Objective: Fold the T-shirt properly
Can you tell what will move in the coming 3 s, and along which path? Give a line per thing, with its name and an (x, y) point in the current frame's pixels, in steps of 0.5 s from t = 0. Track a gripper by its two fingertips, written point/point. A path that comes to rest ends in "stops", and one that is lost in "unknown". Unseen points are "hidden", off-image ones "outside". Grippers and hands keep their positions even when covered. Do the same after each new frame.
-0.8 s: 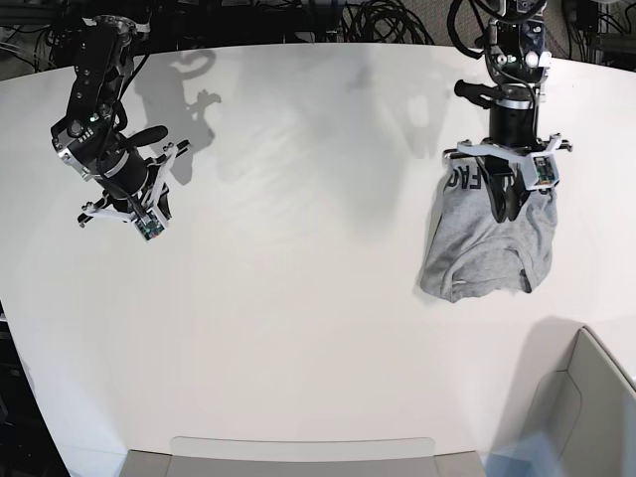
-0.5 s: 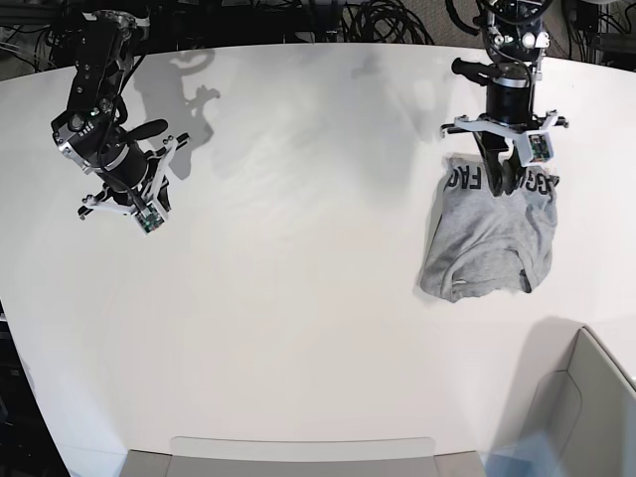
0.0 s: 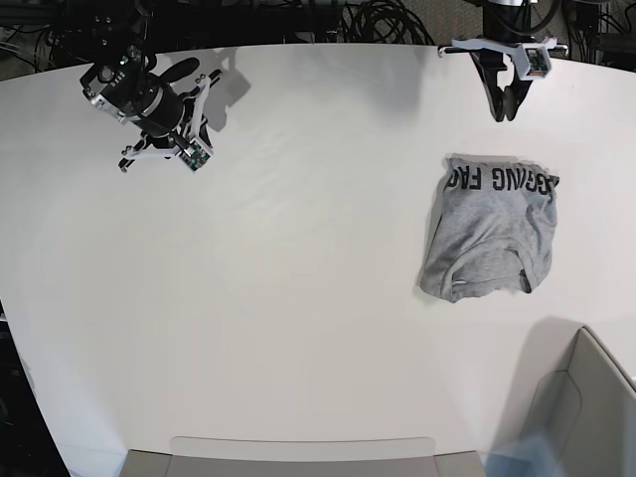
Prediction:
robot's left gripper: (482, 100)/(482, 100) (482, 54)/(482, 54) (474, 43)/(474, 43) outside outside outside outside
robot's right gripper: (198, 150)/(198, 151) (231, 54)/(231, 54) (205, 18)/(205, 18) outside outside outside (136, 14)/(136, 14)

